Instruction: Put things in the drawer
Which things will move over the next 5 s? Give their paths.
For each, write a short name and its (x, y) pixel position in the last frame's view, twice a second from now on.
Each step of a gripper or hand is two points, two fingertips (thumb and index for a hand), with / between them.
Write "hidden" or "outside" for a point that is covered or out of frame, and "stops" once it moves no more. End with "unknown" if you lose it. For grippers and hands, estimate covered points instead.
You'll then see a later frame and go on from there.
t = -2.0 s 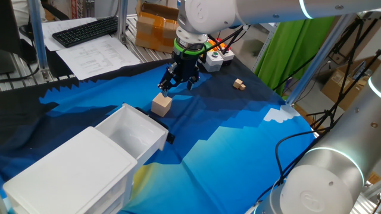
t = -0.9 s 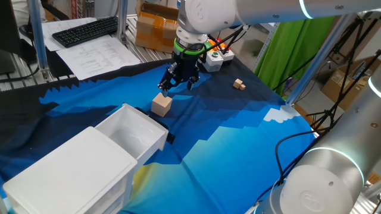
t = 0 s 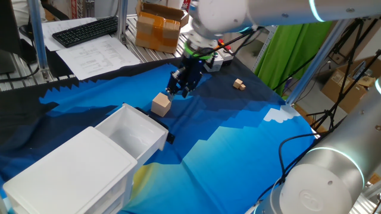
large wooden cube: (161, 105) (161, 105) (161, 105) (161, 105) (161, 105) (161, 105) (161, 104) (161, 102) (161, 100) (159, 95) (157, 93)
gripper: (169, 99)/(183, 97) (170, 93)/(174, 92) (167, 88)/(168, 87) (163, 91)/(166, 89) (159, 96)/(169, 90) (156, 103)/(170, 95) (155, 104)/(169, 97) (156, 102)/(167, 98) (154, 96)/(165, 94) (152, 91)/(165, 90) (148, 86)/(163, 87)

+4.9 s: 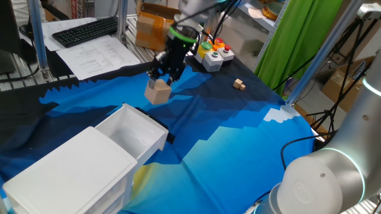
large wooden cube: (158, 92) (154, 97) (152, 100) (149, 103) (147, 101) (146, 101) (144, 103) (143, 104) (138, 113) (136, 121) (136, 125)
gripper: (149, 86)/(164, 87) (144, 89)/(161, 92) (142, 93)/(159, 98) (142, 97)/(158, 105) (140, 92)/(156, 100) (139, 91)/(156, 99) (139, 92)/(156, 98) (136, 94)/(153, 101) (129, 106)/(148, 113) (128, 115)/(146, 122) (127, 118)/(145, 124)

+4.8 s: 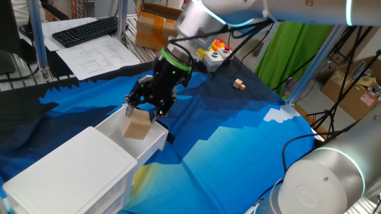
large wooden cube: (136, 124) (135, 126) (135, 129) (136, 133) (136, 137) (137, 141) (138, 144) stops
gripper: (127, 116)/(145, 123) (126, 117)/(145, 124) (127, 122)/(145, 129) (129, 130)/(146, 138) (127, 129)/(145, 136) (127, 128)/(145, 136) (124, 116)/(148, 127) (124, 103)/(144, 111) (139, 100)/(139, 100) (145, 99)/(145, 99) (153, 108)/(153, 108)

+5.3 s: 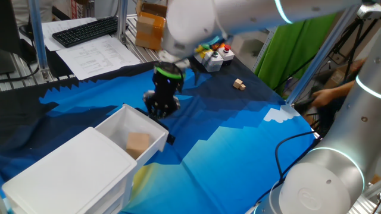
large wooden cube: (138, 146) (137, 148) (135, 151) (134, 152) (131, 155) (128, 159) (125, 161) hidden hidden hidden hidden
white drawer with black handle: (129, 140) (128, 142) (127, 145) (126, 146) (122, 149) (118, 153) (113, 156) (110, 160) (106, 163) stops
human hand: (313, 96)/(311, 105) (316, 96)/(316, 105) (320, 97)/(321, 105) (296, 86)/(299, 91) (277, 70)/(276, 75) (263, 61)/(261, 66) (260, 64)/(257, 70) (257, 71)/(254, 79) (253, 77)/(250, 87) stops
gripper: (153, 124)/(153, 124) (155, 131)/(155, 131) (155, 134)/(155, 134) (154, 137)/(154, 137) (151, 140)/(151, 140) (148, 142)/(148, 142) (143, 147)/(143, 147) (140, 151)/(140, 151) (138, 154)/(138, 154) (137, 152)/(137, 152) (133, 143)/(133, 143)

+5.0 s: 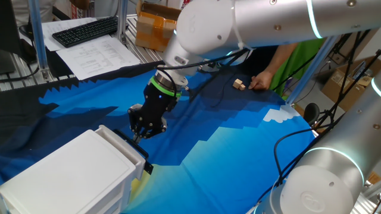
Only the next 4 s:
white drawer with black handle: (105, 163) (104, 165) (104, 165) (104, 165) (100, 168) (95, 172) stops
gripper: (132, 144)/(132, 144) (133, 144)/(133, 144) (132, 144)/(132, 144) (132, 144)/(132, 144) (128, 148)/(128, 148) (124, 154)/(124, 154) (122, 150)/(122, 150) (121, 135)/(121, 135) (138, 121)/(138, 121)

